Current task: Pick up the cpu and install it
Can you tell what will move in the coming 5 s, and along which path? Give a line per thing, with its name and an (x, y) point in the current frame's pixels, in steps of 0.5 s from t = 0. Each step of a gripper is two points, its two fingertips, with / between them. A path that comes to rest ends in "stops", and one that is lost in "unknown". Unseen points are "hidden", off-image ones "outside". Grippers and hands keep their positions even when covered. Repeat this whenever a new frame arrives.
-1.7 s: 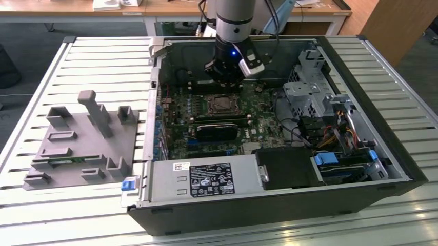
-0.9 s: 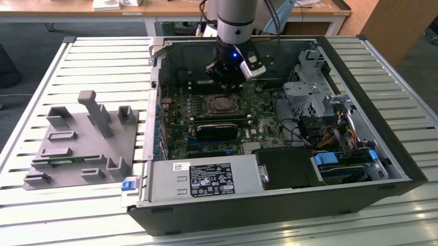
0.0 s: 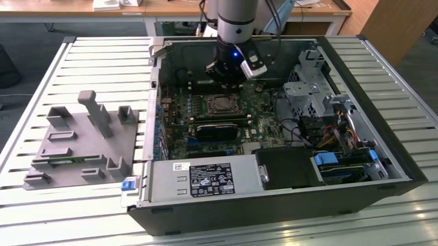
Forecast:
gripper: (228, 96)/(227, 96) (228, 91)/(228, 91) (228, 89)/(228, 89) (229, 92)/(228, 92) (230, 96)/(229, 96) (230, 99)/(230, 99) (231, 104)/(231, 104) (229, 107)/(229, 107) (227, 109)/(227, 109) (226, 109)/(226, 109) (222, 111)/(222, 111)

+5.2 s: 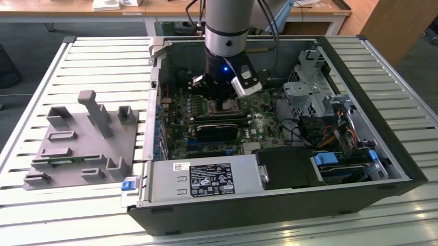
gripper: (219, 111)/(219, 111) (218, 113)/(218, 113) (217, 115)/(217, 115) (217, 114)/(216, 114) (216, 114)/(216, 114) (214, 115)/(214, 115) (213, 116)/(213, 116) (212, 116)/(212, 116) stops

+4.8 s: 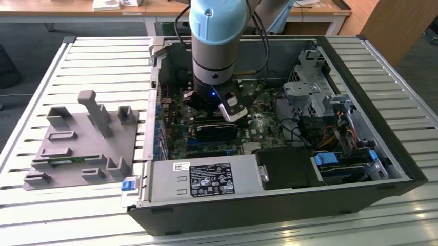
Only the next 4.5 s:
gripper: (210, 118)/(209, 118) (210, 117)/(209, 117) (209, 117)/(209, 117) (208, 116)/(208, 116) (207, 115)/(207, 115) (207, 115)/(207, 115) (207, 112)/(207, 112) (207, 108)/(207, 108) (207, 106)/(207, 106) (207, 102)/(207, 102)

